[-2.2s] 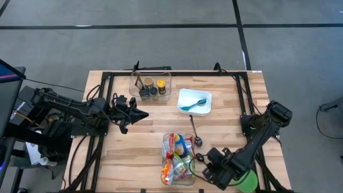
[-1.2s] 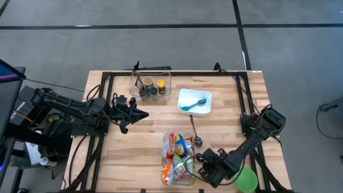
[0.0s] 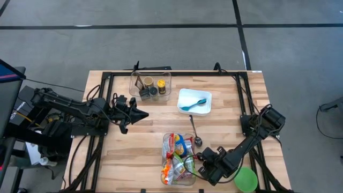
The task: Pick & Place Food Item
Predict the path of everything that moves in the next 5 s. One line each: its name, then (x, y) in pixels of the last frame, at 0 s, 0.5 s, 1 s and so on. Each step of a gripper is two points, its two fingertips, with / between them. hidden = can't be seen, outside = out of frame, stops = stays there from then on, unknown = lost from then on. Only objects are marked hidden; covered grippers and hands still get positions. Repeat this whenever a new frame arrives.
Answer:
black plastic spoon: (209, 161) (211, 160) (212, 160) (213, 159) (213, 158) (213, 158) (214, 158) (217, 159) (219, 158) (215, 142) (209, 121)
robot's right gripper: (205, 163)/(207, 160) (206, 161)/(209, 158) (207, 164)/(210, 161) (208, 162)/(211, 160) (210, 160)/(213, 158) (211, 160)/(212, 159) (211, 159)/(211, 159) (215, 162)/(216, 162) (218, 163)/(218, 163) (213, 146)/(213, 146) (204, 117)/(204, 117)

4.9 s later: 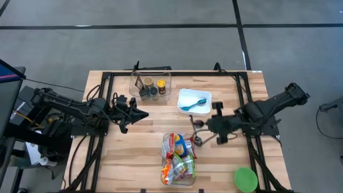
black plastic spoon: (210, 123) (205, 113) (200, 103) (195, 94) (195, 97) (195, 100) stops
robot's right gripper: (206, 124)/(206, 123) (204, 101)/(204, 101) (200, 90)/(200, 90) (193, 96)/(193, 96) (192, 101)/(192, 100) (193, 103)/(193, 102) (193, 103)/(193, 101) (193, 103)/(192, 101) (194, 100)/(195, 98) (194, 108)/(195, 107) (195, 120)/(197, 119)

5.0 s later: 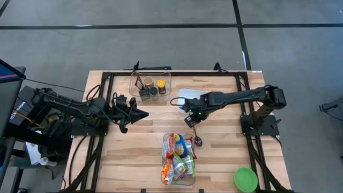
robot's right gripper: (195, 120)/(197, 119) (194, 125)/(196, 124) (192, 124)/(194, 124) (193, 126)/(195, 126) (192, 126)/(194, 126) (192, 126)/(194, 125) (192, 126)/(195, 125) (192, 128)/(197, 126) (192, 129)/(197, 128) (195, 129)/(197, 128) (196, 129)/(197, 129)

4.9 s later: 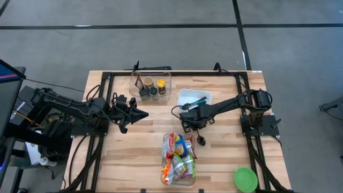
dark shiny spoon: (198, 131) (200, 130) (202, 129) (203, 127) (204, 115) (200, 100) (199, 98) (196, 102) stops
robot's right gripper: (195, 129)/(197, 128) (196, 129)/(197, 129) (198, 128)/(198, 128) (199, 125)/(200, 124) (199, 115)/(199, 115) (195, 97)/(195, 96) (194, 95)/(194, 95) (193, 103)/(192, 102) (190, 102)/(190, 101) (192, 103)/(192, 100) (197, 92)/(197, 89)

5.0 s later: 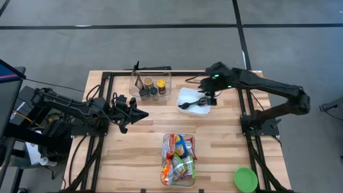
robot's left gripper: (149, 114)/(149, 114) (149, 114)/(149, 114) (149, 114)/(149, 114) (149, 114)/(149, 114) (149, 114)/(149, 114) (149, 114)/(149, 114) (148, 113)/(148, 113) (119, 93)/(119, 93) (104, 93)/(104, 93) (114, 98)/(114, 98) (126, 104)/(126, 104)
robot's right gripper: (197, 92)/(197, 89) (214, 78)/(214, 78) (223, 78)/(223, 77) (246, 78)/(247, 77) (238, 86)/(238, 85) (224, 93)/(224, 92) (218, 98)/(218, 97) stops

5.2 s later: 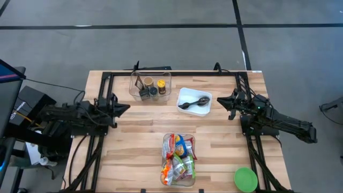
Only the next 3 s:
robot's left gripper: (130, 106)/(130, 106) (134, 110)/(134, 110) (136, 112)/(136, 112) stops

